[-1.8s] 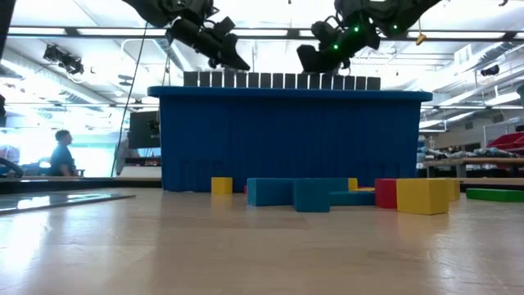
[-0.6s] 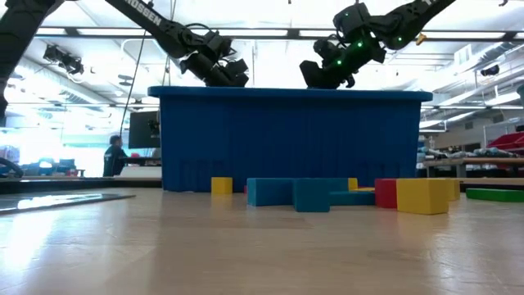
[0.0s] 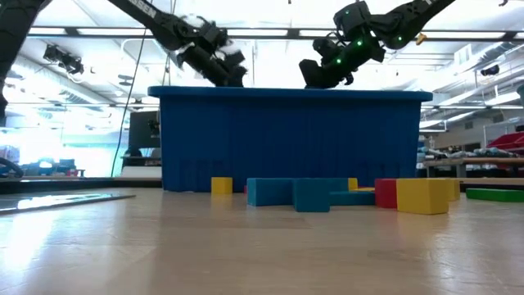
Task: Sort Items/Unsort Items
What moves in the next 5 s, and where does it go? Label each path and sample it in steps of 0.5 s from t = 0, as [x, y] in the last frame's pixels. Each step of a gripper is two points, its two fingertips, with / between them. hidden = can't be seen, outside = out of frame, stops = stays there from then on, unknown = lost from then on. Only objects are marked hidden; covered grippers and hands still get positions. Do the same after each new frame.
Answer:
robot's left gripper: [252, 99]/[252, 99] [243, 66]/[243, 66] [224, 28]/[224, 28] outside outside outside outside outside stops
robot's right gripper: [304, 89]/[304, 89] [294, 67]/[294, 67] [273, 51]/[273, 51] [275, 8]/[275, 8] outside outside outside outside outside outside outside

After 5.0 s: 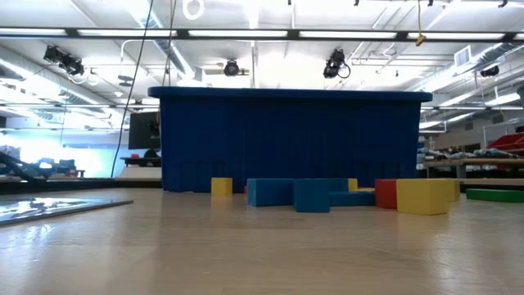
grey slotted divider: [41, 208] [41, 208] [41, 208] [41, 208] [41, 208] [41, 208] [39, 208] [34, 200] [31, 195] [31, 203] [31, 204]
robot's right gripper: outside outside outside outside outside outside outside outside outside outside [207, 1]/[212, 42]

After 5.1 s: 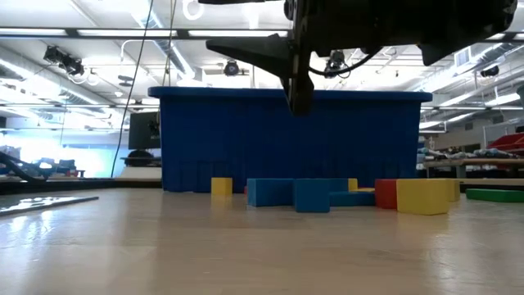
grey slotted divider: [31, 204] [31, 206] [31, 206] [32, 204] [34, 194] [31, 194] [29, 201] [24, 200] [16, 194] [14, 170] [21, 138]
robot's right gripper: outside/[211, 40] outside/[212, 27] outside/[213, 24] outside/[213, 23] outside/[213, 23] [206, 14]/[212, 51] [205, 37]/[216, 75] [112, 71]/[133, 116] [40, 95]/[76, 146] [66, 117]/[96, 158] [68, 105]/[95, 146]

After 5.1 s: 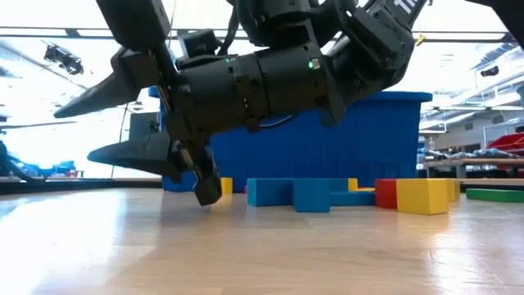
grey slotted divider: [30, 125] [30, 126] [30, 129] [28, 135] [28, 139] [24, 135] [18, 126] hidden [5, 33] [90, 27] [195, 20]
robot's right gripper: [70, 104]/[96, 145] [46, 81]/[76, 124] [46, 78]/[75, 119] outside/[17, 28] outside/[24, 127] outside outside outside [12, 29]/[12, 29] outside outside

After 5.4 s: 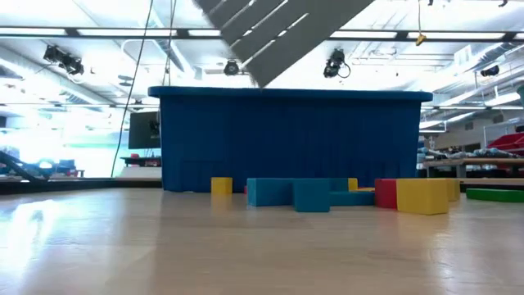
grey slotted divider: [280, 15] [322, 7] [352, 3] [364, 4] [368, 6] [359, 7] [346, 10] [337, 21] [330, 25] [325, 39] [318, 31]
robot's left gripper: outside outside outside outside outside outside outside outside outside outside [245, 27]/[245, 27]

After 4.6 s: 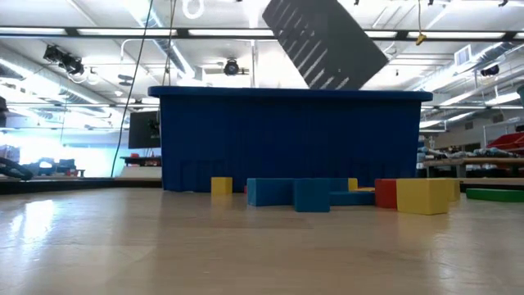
grey slotted divider: [324, 43] [316, 28] [308, 14] [301, 6] [297, 9] [293, 11] [291, 13] hidden hidden hidden hidden
robot's left gripper: outside [245, 31]/[245, 31] [248, 9]/[249, 1] outside outside outside outside outside outside outside outside
robot's right gripper: outside outside outside outside outside outside outside outside [299, 2]/outside outside outside

